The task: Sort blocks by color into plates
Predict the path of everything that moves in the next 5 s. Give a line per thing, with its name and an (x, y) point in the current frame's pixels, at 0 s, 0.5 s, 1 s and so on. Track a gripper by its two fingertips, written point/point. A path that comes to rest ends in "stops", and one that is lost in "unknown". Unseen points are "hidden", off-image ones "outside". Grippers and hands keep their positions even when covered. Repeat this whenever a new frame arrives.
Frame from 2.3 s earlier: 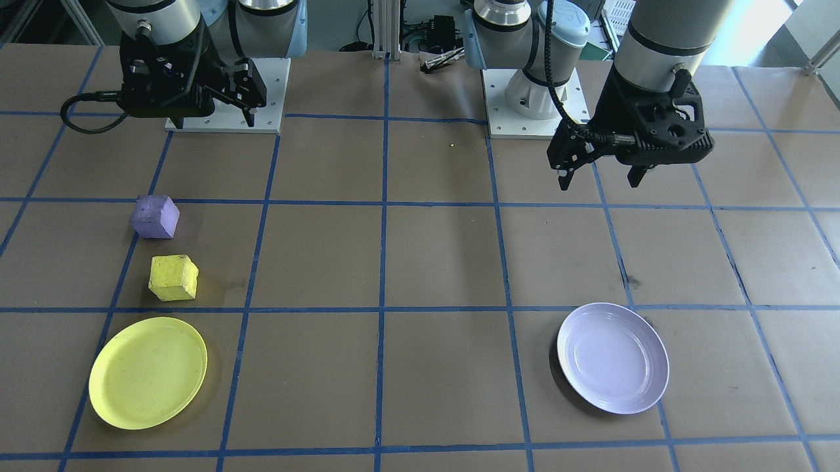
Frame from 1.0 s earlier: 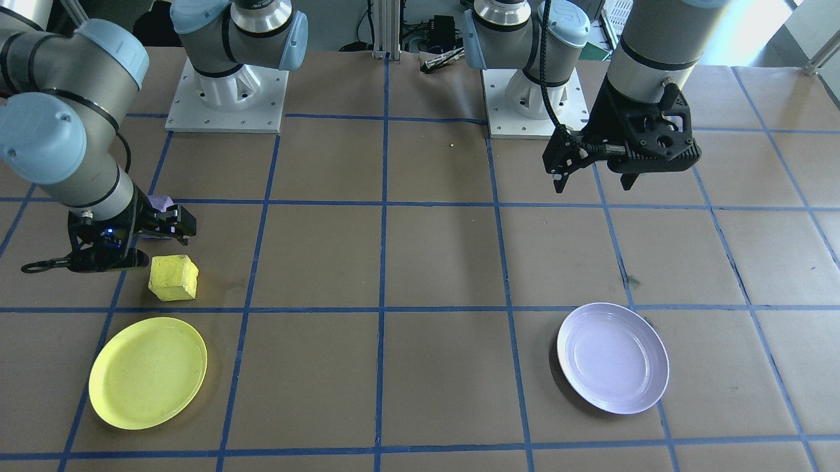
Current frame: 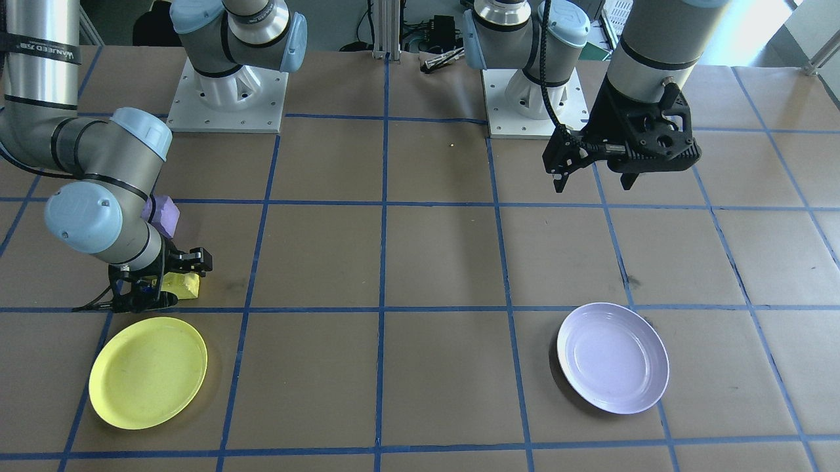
yellow block: (173, 277) (163, 317) (153, 358) (145, 379) stops
purple block: (155, 216) (155, 216) (155, 216) (155, 216) (155, 216) (155, 216) (160, 217) (175, 217) (202, 220) (295, 236) (388, 251)
left gripper: (142, 279)/(203, 277) (127, 312)/(191, 308) (112, 344)/(178, 340) (90, 326)/(160, 322) (80, 274)/(151, 271) (104, 241)/(166, 239) (125, 220)/(181, 217) (139, 219)/(194, 217) (165, 221)/(221, 219) (260, 235)/(317, 233) (355, 249)/(414, 248)

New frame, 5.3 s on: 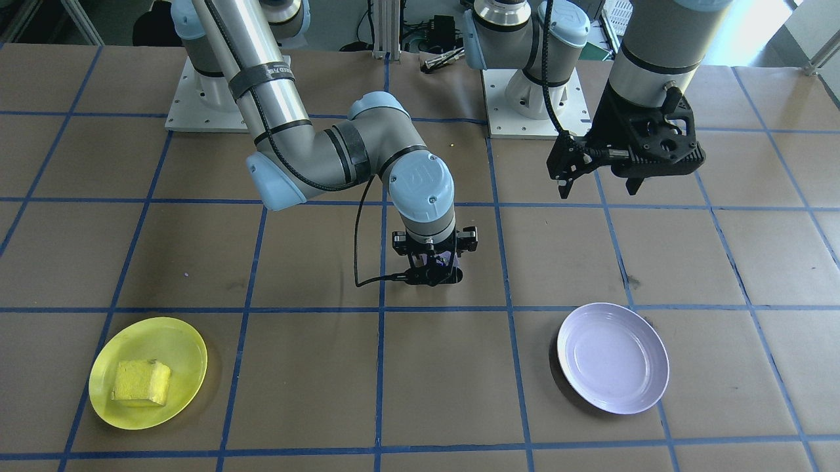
purple block: (440, 260) (440, 260) (440, 260) (440, 260) (440, 260) (440, 260) (440, 260) (472, 259) (524, 259) (571, 284) (606, 318)
left gripper: (407, 257)/(467, 256) (344, 258)/(416, 258) (276, 233)/(351, 236) (202, 185)/(276, 192) (171, 160)/(244, 168) (173, 152)/(245, 160) (175, 144)/(246, 151) stops
right gripper: (564, 198)/(633, 194) (544, 206)/(610, 203) (506, 217)/(570, 217) (453, 231)/(514, 235) (429, 243)/(486, 248) (426, 254)/(480, 258) (423, 265)/(475, 268) (454, 268)/(509, 269) (506, 266)/(568, 266) (555, 289)/(620, 288) (595, 314)/(661, 311)

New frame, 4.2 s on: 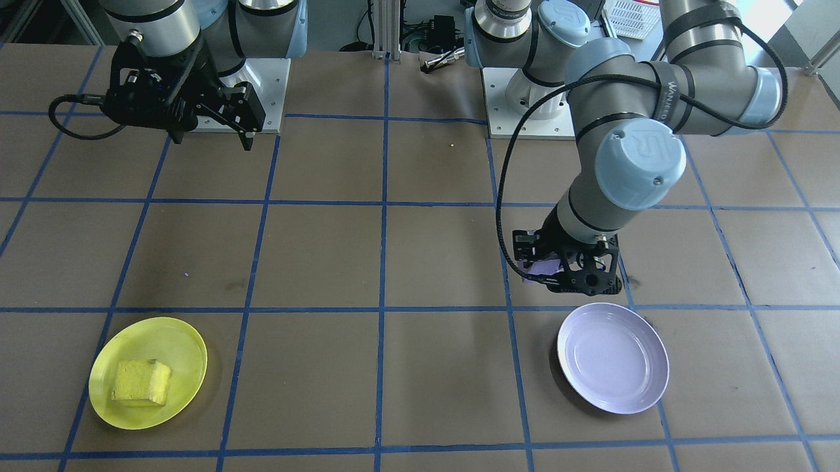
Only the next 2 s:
purple block: (542, 258) (586, 297) (606, 324) (606, 343) (606, 361)
right gripper: (524, 265)/(588, 265) (572, 301)/(637, 300) (597, 305)/(662, 301) (601, 279)/(664, 274) (605, 253)/(667, 246)

